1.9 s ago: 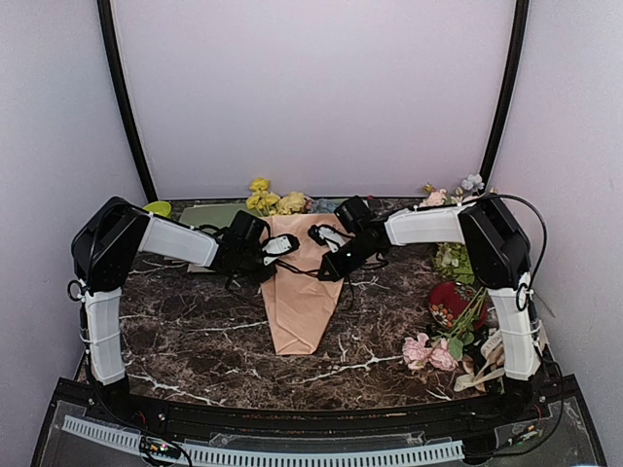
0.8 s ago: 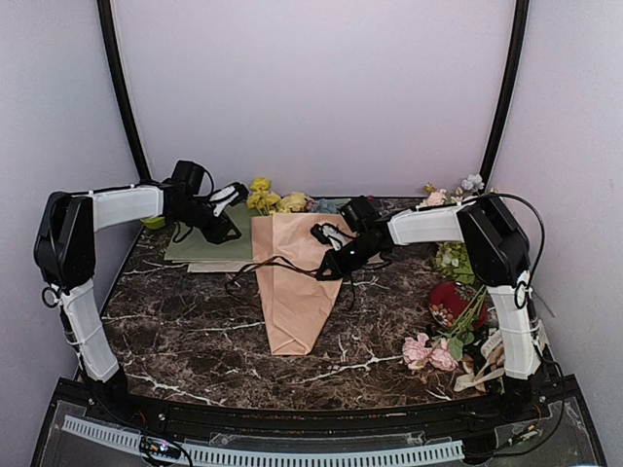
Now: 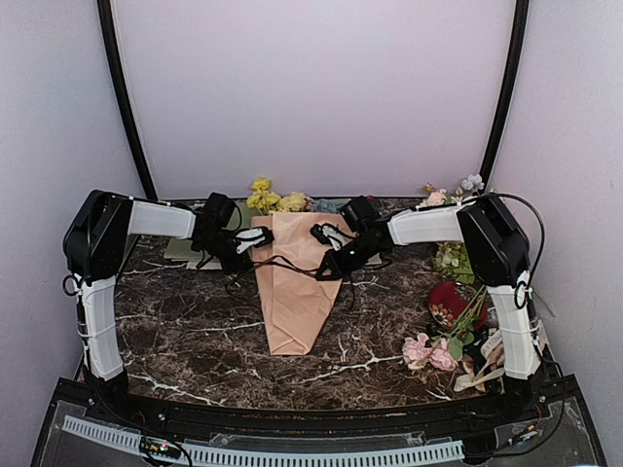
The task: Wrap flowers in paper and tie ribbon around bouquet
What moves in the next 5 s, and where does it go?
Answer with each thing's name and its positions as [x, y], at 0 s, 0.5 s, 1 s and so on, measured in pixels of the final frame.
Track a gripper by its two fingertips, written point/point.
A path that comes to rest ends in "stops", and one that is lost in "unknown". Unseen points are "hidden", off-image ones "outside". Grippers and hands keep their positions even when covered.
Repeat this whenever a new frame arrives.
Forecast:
peach paper-wrapped bouquet: [297, 264] [298, 262] [299, 261] [300, 260] [302, 259] [302, 259] [302, 259] [302, 257] [303, 245] [307, 238] [304, 239]
dark brown ribbon: [289, 267] [288, 264] [288, 259] [291, 252] [284, 237] [285, 240] [286, 231] [292, 232] [314, 251] [326, 264] [323, 271]
robot's left gripper: [250, 266]/[250, 267] [245, 259]/[245, 260] [243, 253]/[244, 254] [236, 250]/[237, 250] [231, 248]/[231, 249] [228, 240]/[229, 240] [230, 235]/[231, 235] [235, 229]/[236, 229] [195, 243]/[196, 243] [166, 291]/[166, 291] [160, 294]/[160, 294]
robot's right gripper: [317, 278]/[318, 278] [320, 275]/[321, 275] [323, 270]/[324, 270] [310, 254]/[311, 254] [310, 191]/[310, 191] [310, 186]/[310, 186] [308, 169]/[308, 169] [303, 163]/[304, 163] [387, 191]/[387, 192] [490, 240]/[491, 240] [494, 247]/[495, 248]

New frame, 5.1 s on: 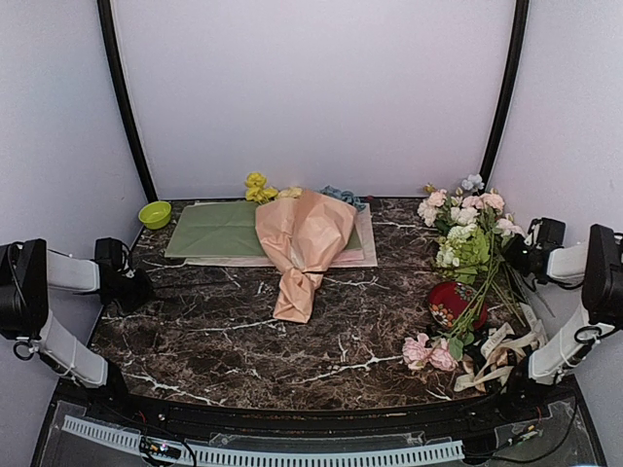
peach paper-wrapped bouquet: [303, 239] [298, 242] [298, 242] [298, 242] [299, 243] [306, 246] [312, 249] stops
dark brown ribbon: [321, 272] [307, 283] [302, 282] [300, 280] [300, 281] [302, 284] [304, 287] [310, 289] [324, 284] stops
robot's left gripper: [153, 294]/[153, 294] [147, 290]/[147, 290] [165, 270]/[166, 270] [167, 264]/[167, 264] [166, 259]/[167, 259] [158, 278]/[158, 278] [153, 287]/[154, 286] [202, 249]/[202, 249] [259, 177]/[259, 178] [268, 173]/[269, 174] [247, 218]/[248, 219]
robot's right gripper: [504, 247]/[504, 248] [488, 229]/[489, 229] [320, 275]/[331, 262] [320, 291]/[325, 281] [322, 288]/[322, 287] [357, 293]/[358, 292] [362, 300]/[363, 299] [363, 312]/[372, 305] [299, 249]/[307, 234] [281, 263]/[286, 252] [297, 263]/[298, 262]

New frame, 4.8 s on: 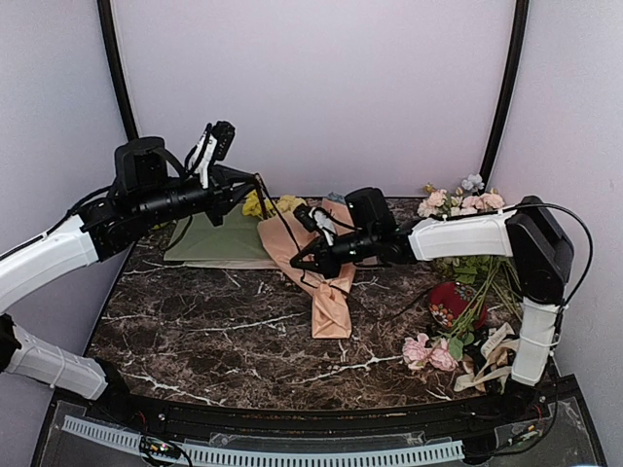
dark brown ribbon: [324, 284] [334, 288] [334, 289] [333, 289] [333, 289] [333, 289] [334, 289] [335, 289] [335, 289] [337, 289] [340, 290]
robot's left gripper: [258, 180]/[258, 181] [253, 306]/[269, 325] [289, 267]/[313, 294] [306, 259]/[323, 278] [299, 253]/[316, 270] [312, 265]/[313, 266] [317, 269]/[317, 270] [320, 272]/[320, 273] [319, 277]/[319, 277] stops
robot's right gripper: [292, 264]/[293, 263] [304, 262]/[304, 261] [305, 265]/[306, 264] [306, 264]/[306, 263] [306, 265]/[307, 265] [307, 265]/[308, 265] [345, 253]/[360, 248] [394, 287]/[413, 282] [403, 309]/[423, 307] [387, 289]/[401, 288] [400, 269]/[419, 267]

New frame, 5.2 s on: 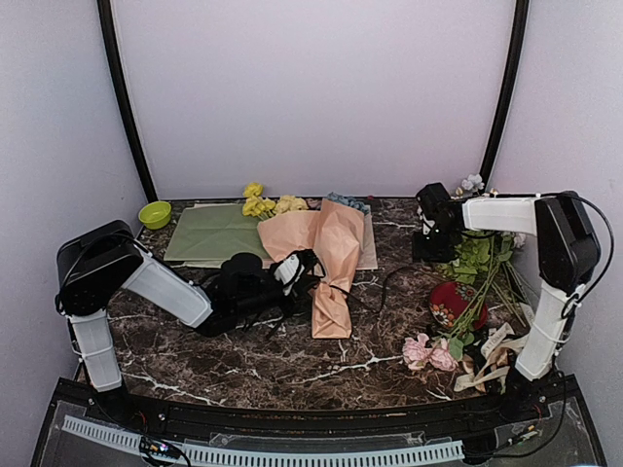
dark brown ribbon: [342, 290] [342, 290] [342, 290] [341, 289] [332, 279] [328, 283] [323, 288] [318, 292] [317, 294] stops
robot's left gripper: [318, 280]/[319, 280] [318, 280]/[319, 281] [318, 283]/[318, 283] [319, 283]/[319, 284] [322, 285]/[323, 286] [320, 292]/[320, 292] [321, 292]/[321, 292] [326, 298]/[326, 299] [325, 303]/[325, 304] [325, 304]/[326, 305] [315, 287]/[325, 313]
robot's right gripper: [412, 258]/[431, 259] [401, 266]/[419, 261] [404, 275]/[418, 268] [408, 271]/[409, 271] [332, 215]/[333, 214] [249, 214]/[250, 213] [265, 197]/[292, 180] [325, 268]/[324, 235] [321, 297]/[313, 279] [318, 296]/[316, 292] [315, 284]/[315, 283]

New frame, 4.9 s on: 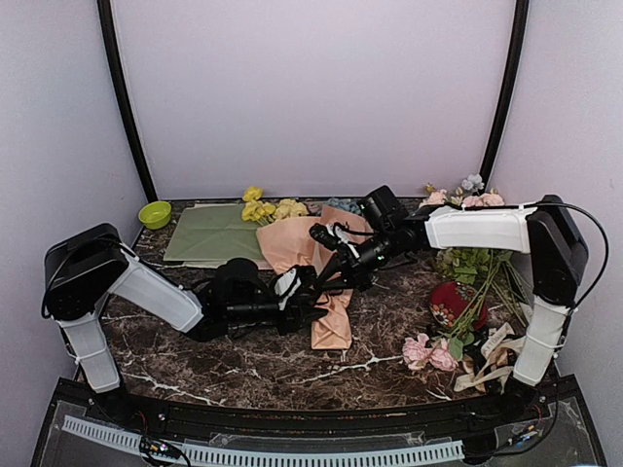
dark brown ribbon: [314, 297] [312, 297] [311, 297] [311, 297] [313, 294] [316, 290] [319, 288] [326, 302] [329, 309] [334, 303] [334, 299]
robot's left gripper: [320, 295]/[326, 312] [274, 267]/[293, 281] [226, 290]/[249, 296] [262, 294]/[278, 312] [276, 300]/[283, 310] [290, 306]/[290, 306] [321, 294]/[321, 294] [366, 310]/[366, 311] [381, 309]/[381, 321] [355, 296]/[356, 322] [301, 254]/[308, 269]
robot's right gripper: [316, 288]/[316, 287] [315, 279]/[315, 278] [316, 279]/[316, 278] [316, 279]/[316, 278] [316, 279]/[316, 278] [315, 272]/[315, 272] [313, 262]/[313, 261] [312, 255]/[313, 255] [313, 256]/[313, 256] [314, 258]/[314, 258] [309, 263]/[309, 263]

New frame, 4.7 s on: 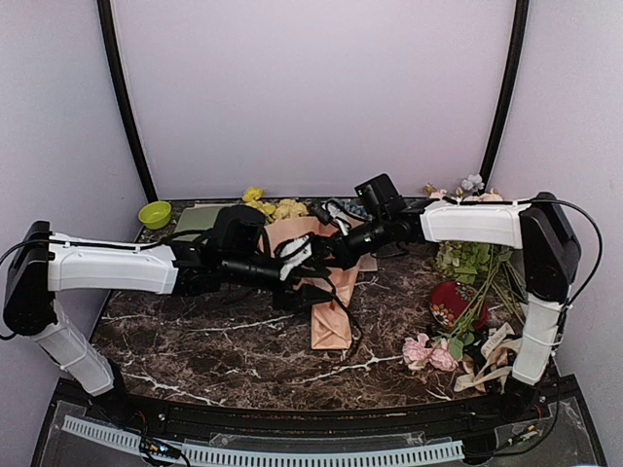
dark brown ribbon: [337, 301] [331, 298] [325, 296] [320, 293] stops
robot's left gripper: [328, 273]/[331, 296] [304, 259]/[315, 273] [312, 267]/[321, 276] [319, 268]/[319, 268] [318, 270]/[318, 270] [318, 271]/[318, 271] [318, 272]/[318, 272] [317, 272]/[317, 273] [315, 275]/[315, 275] [314, 276]/[314, 276] [311, 279]/[311, 279]
robot's right gripper: [310, 263]/[311, 262] [305, 256]/[306, 256] [300, 254]/[301, 254] [302, 255]/[307, 253] [328, 268]/[330, 266] [325, 283]/[326, 282] [320, 295]/[320, 294] [320, 293]/[321, 291] [323, 284]/[326, 280] [323, 295]/[325, 289] [323, 294]/[324, 292]

